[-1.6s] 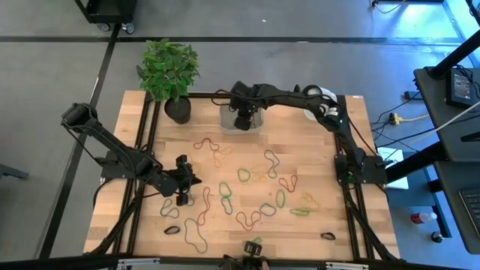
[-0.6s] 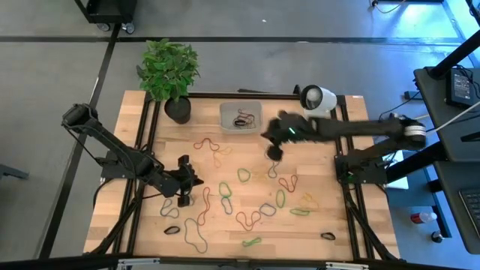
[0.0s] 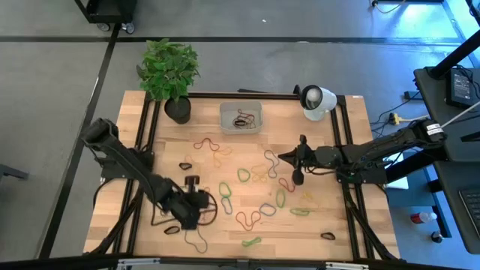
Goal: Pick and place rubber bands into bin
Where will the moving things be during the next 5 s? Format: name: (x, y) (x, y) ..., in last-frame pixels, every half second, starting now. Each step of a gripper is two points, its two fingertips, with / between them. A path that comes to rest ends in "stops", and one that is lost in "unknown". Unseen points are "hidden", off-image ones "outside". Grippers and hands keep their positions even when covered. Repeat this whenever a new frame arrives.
robot's left gripper: (204, 204)/(204, 205) (195, 220)/(195, 224) (192, 220)/(192, 224) (191, 227)/(191, 227) (198, 217)/(198, 218) (195, 219)/(195, 225) (194, 222)/(193, 228) (193, 226)/(193, 226) (204, 221)/(204, 221) (231, 179)/(231, 179) (243, 119)/(243, 119)

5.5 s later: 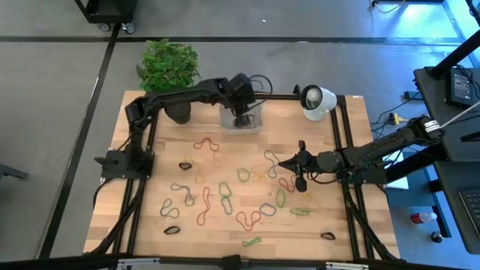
robot's left gripper: (249, 110)/(249, 110) (245, 115)/(247, 118) (237, 120)/(239, 123) (216, 148)/(216, 148) (203, 163)/(203, 163) (204, 169)/(204, 169) (208, 169)/(208, 169) (207, 168)/(208, 168) (208, 167)/(208, 167) (208, 167)/(208, 167) (207, 172)/(207, 172)
robot's right gripper: (279, 165)/(279, 165) (279, 165)/(279, 165) (279, 165)/(279, 165) (280, 168)/(280, 168) (301, 181)/(301, 181) (321, 212)/(322, 210) (329, 230)/(330, 225) (327, 234)/(327, 231) (322, 214)/(322, 213) (292, 176)/(292, 176) (257, 123)/(257, 123)

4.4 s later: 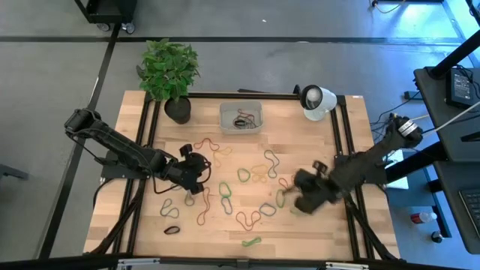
robot's left gripper: (208, 167)/(208, 167) (207, 171)/(207, 171) (207, 172)/(207, 172) (206, 171)/(207, 172) (202, 168)/(203, 173) (189, 171)/(190, 177) (177, 176)/(180, 181) (175, 179)/(178, 183) (174, 182)/(177, 187) (176, 186)/(176, 187) (189, 189)/(189, 189)
robot's right gripper: (300, 184)/(300, 184) (261, 133)/(261, 133) (242, 108)/(242, 108) (242, 114)/(244, 110) (252, 122)/(252, 121) (271, 160)/(271, 159) (274, 168)/(274, 167) (274, 171)/(275, 171) stops

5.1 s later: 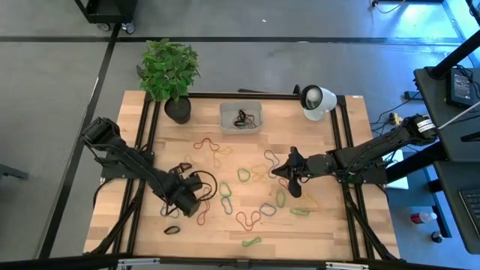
robot's left gripper: (191, 189)/(191, 189) (181, 184)/(183, 188) (184, 188)/(184, 188) (202, 187)/(202, 187) (231, 151)/(231, 151) (240, 115)/(240, 115) (239, 117)/(241, 120) (237, 115)/(240, 122) (232, 112)/(235, 119) (224, 125)/(227, 131) (208, 155)/(208, 157)
robot's right gripper: (272, 173)/(272, 173) (272, 173)/(272, 173) (272, 173)/(272, 173) (272, 173)/(272, 173) (272, 173)/(272, 173) (272, 173)/(272, 173) (273, 174)/(273, 173) (273, 174)/(273, 173) (273, 174)/(273, 173) (276, 175)/(276, 175) (284, 180)/(284, 180)

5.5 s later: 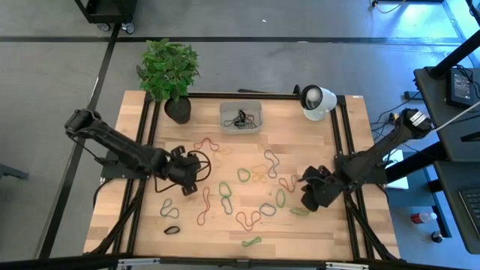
robot's left gripper: (196, 171)/(196, 171) (190, 172)/(190, 172) (193, 167)/(193, 167) (199, 167)/(199, 167) (199, 164)/(199, 164) (200, 164)/(200, 164) (200, 163)/(200, 163) (200, 163)/(200, 163) (200, 163)/(200, 163) (200, 163)/(200, 163) (191, 158)/(193, 166)
robot's right gripper: (302, 190)/(302, 190) (309, 197)/(309, 196) (306, 199)/(310, 194) (311, 193)/(311, 192) (296, 171)/(296, 171) (258, 122)/(258, 122) (236, 109)/(236, 109) (235, 116)/(238, 112) (240, 118)/(243, 110) (263, 132)/(265, 128) (286, 160)/(287, 160)

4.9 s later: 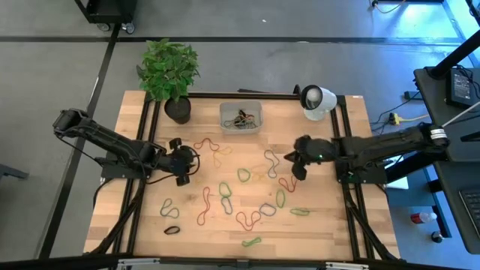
robot's left gripper: (194, 158)/(195, 165) (181, 157)/(184, 164) (181, 165)/(183, 169) (203, 167)/(203, 167) (240, 128)/(240, 128) (237, 119)/(239, 122) (231, 116)/(235, 121) (207, 150)/(207, 150) (188, 154)/(188, 154) (189, 152)/(189, 153) (192, 153)/(192, 153)
robot's right gripper: (284, 158)/(284, 157) (286, 159)/(286, 159) (285, 159)/(285, 159) (285, 159)/(285, 158) (284, 156)/(284, 155) (284, 156)/(284, 155) (284, 156)/(284, 155) (285, 157)/(285, 157) (300, 187)/(300, 187) (303, 210)/(305, 204) (302, 212)/(302, 211)

